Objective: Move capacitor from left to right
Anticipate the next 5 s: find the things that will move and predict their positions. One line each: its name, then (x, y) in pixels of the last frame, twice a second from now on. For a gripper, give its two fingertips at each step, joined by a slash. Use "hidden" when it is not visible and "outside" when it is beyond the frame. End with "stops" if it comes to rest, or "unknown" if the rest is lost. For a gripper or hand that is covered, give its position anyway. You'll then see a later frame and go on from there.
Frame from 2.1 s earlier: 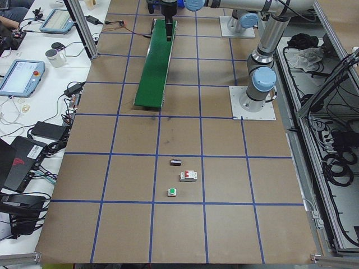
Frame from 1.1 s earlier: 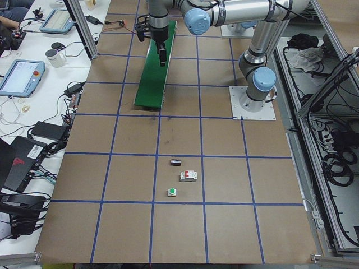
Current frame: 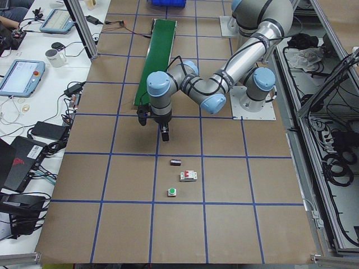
robot's left gripper: (166, 139)/(164, 123) (166, 144)/(164, 128) (168, 144)/(166, 128) (167, 145)/(166, 129) (166, 152)/(164, 137) (171, 162)/(168, 147) (174, 168)/(173, 153) (174, 170)/(174, 155) (174, 170)/(175, 156) (176, 169)/(177, 157) (177, 166)/(177, 160)

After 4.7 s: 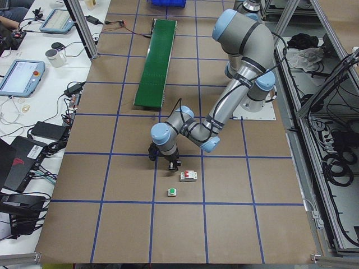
dark cylindrical capacitor: (176, 163) (176, 158) (176, 152) (161, 122) (148, 94) (145, 89) (143, 85) (146, 87) (149, 88) (151, 87) (152, 82)
robot's left gripper: (176, 169)/(177, 157) (178, 165)/(178, 160) (177, 155)/(177, 149) (161, 126)/(162, 121) (150, 97)/(151, 92) (144, 88)/(145, 84) (146, 89)/(146, 85) (150, 90)/(150, 86) (151, 91)/(152, 87) (152, 93)/(153, 85) (153, 87)/(153, 75)
robot's right gripper: outside outside (164, 7)/outside (161, 18)/(161, 10) (163, 22)/(164, 17) (164, 25)/(164, 21) (164, 26)/(164, 21) stops

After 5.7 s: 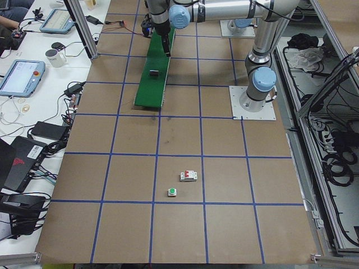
dark cylindrical capacitor: (154, 73) (155, 69) (156, 65) (157, 60) (158, 55) (159, 51) (160, 46) (161, 43) (162, 39) (162, 35) (163, 31)
robot's left gripper: (169, 58)/(168, 47) (171, 46)/(170, 36) (173, 39)/(172, 28) stops

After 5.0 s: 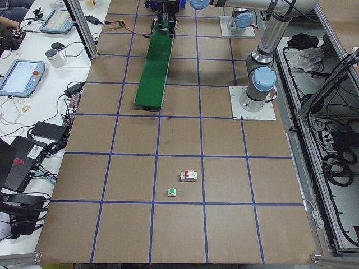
dark cylindrical capacitor: (163, 31) (163, 27) (163, 23) (163, 20) hidden hidden hidden hidden hidden hidden hidden
robot's right gripper: (162, 29)/(163, 25) (164, 30)/(165, 25) (167, 28)/(168, 25) (163, 19)/(163, 16) outside outside outside outside outside outside outside

